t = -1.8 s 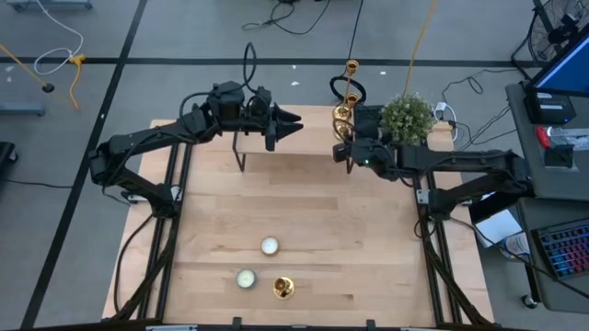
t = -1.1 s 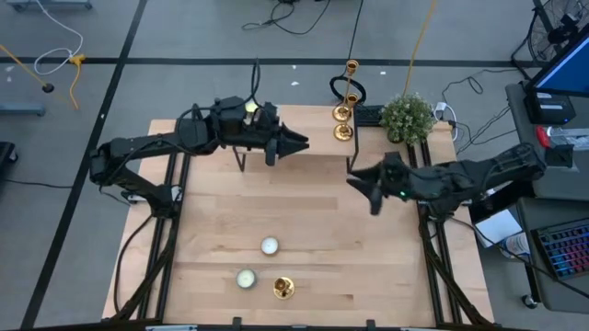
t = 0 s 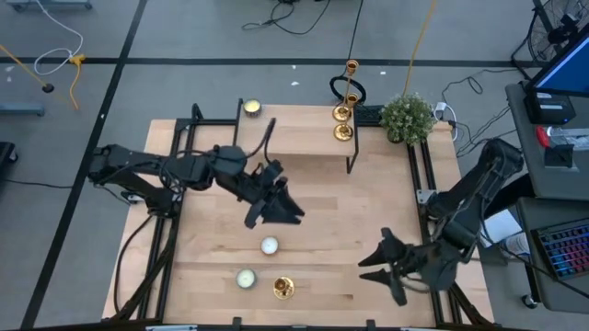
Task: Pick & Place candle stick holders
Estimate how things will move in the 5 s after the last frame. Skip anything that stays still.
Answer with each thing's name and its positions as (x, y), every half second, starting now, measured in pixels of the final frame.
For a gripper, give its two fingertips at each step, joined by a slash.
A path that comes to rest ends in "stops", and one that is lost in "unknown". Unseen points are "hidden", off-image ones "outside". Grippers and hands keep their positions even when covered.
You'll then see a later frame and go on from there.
robot's left gripper: (304, 217)/(299, 225) (250, 254)/(247, 264) (228, 253)/(227, 265) (229, 278)/(228, 297) (258, 233)/(264, 256) (261, 228)/(270, 249) (266, 231)/(278, 250) (269, 231)/(282, 252) (262, 232)/(276, 250) (260, 238)/(275, 255) (266, 232)/(271, 255)
robot's right gripper: (360, 278)/(359, 267) (334, 275)/(336, 266) (319, 257)/(323, 250) (315, 249)/(319, 242) (315, 253)/(319, 245) stops

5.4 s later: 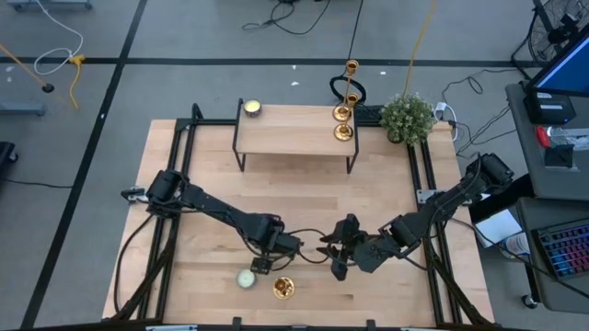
robot's left gripper: (271, 236)/(265, 259) (275, 237)/(269, 261) (268, 241)/(263, 261) (269, 241)/(264, 262) (272, 243)/(267, 265) (271, 245)/(268, 263) (268, 236)/(265, 255) (273, 225)/(271, 243) (268, 199)/(269, 217) (249, 171)/(252, 188) (242, 150)/(247, 166)

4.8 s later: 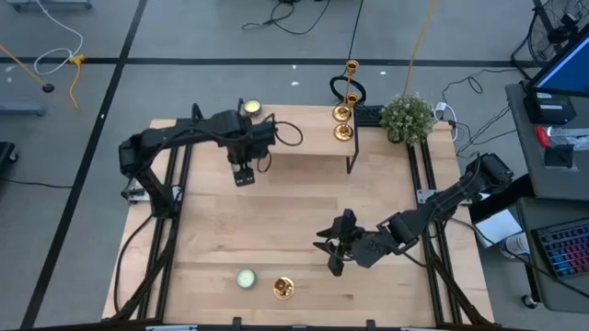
white candle in pink tin: hidden (246, 142) (269, 138) (265, 132) (262, 126) (258, 123) (256, 126) stops
robot's left gripper: (240, 160)/(243, 177) (247, 136)/(255, 151) (264, 136)/(278, 145) (256, 127)/(273, 132) (254, 126)/(271, 128) (251, 124)/(269, 126) (247, 130)/(265, 134) (246, 130)/(265, 135) (241, 124)/(260, 127) stops

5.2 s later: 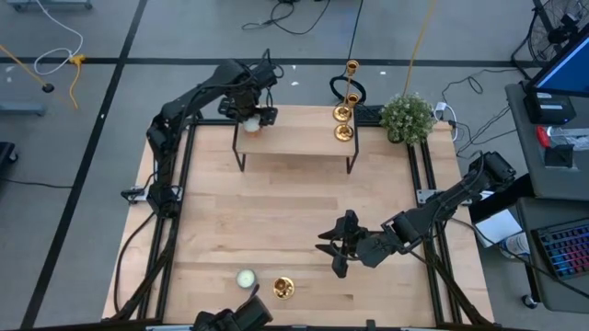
robot's left gripper: (242, 124)/(262, 128) (242, 123)/(261, 127) (260, 138)/(261, 138) (261, 139)/(261, 139) (259, 135)/(259, 135) (259, 137)/(259, 137) (259, 136)/(259, 136) (257, 132)/(257, 132) (255, 130)/(255, 130) (256, 132)/(256, 132) (253, 126)/(253, 126)

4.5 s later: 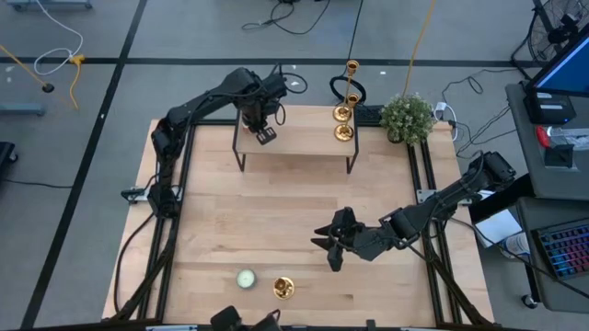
robot's left gripper: (256, 132)/(256, 132) (253, 126)/(253, 126) (246, 140)/(246, 140) (251, 207)/(251, 207) (245, 249)/(245, 249) (237, 256)/(237, 256) (239, 274)/(239, 274) (258, 291)/(258, 292) (274, 285)/(270, 298) (282, 276)/(279, 286) (278, 284)/(275, 294)

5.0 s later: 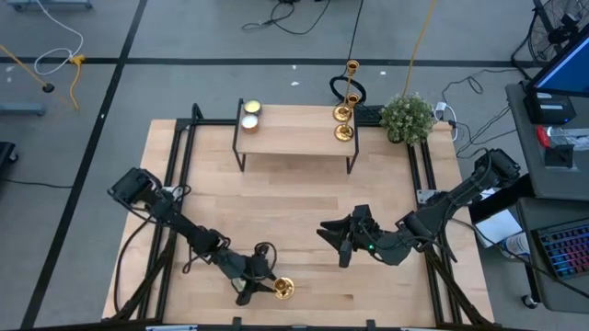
gold candlestick holder: (283, 288) (283, 292) (283, 296) (278, 281) (276, 219) (275, 220) (282, 217) (287, 215) (289, 215) stops
robot's left gripper: (278, 284)/(275, 294) (291, 299)/(286, 311) (289, 300)/(286, 307) (281, 289)/(281, 290) (286, 229)/(286, 230) (282, 233)/(282, 234) (290, 231)/(289, 232) (293, 230)/(292, 231) (294, 230)/(294, 231) stops
robot's right gripper: (317, 230)/(321, 225) (317, 230)/(321, 225) (318, 234)/(321, 228) (318, 234)/(321, 228) (315, 224)/(319, 217) (302, 216)/(304, 208) (292, 216)/(295, 203) (287, 218)/(289, 207) (287, 216)/(289, 207) (288, 216)/(288, 210) (288, 214)/(288, 213)

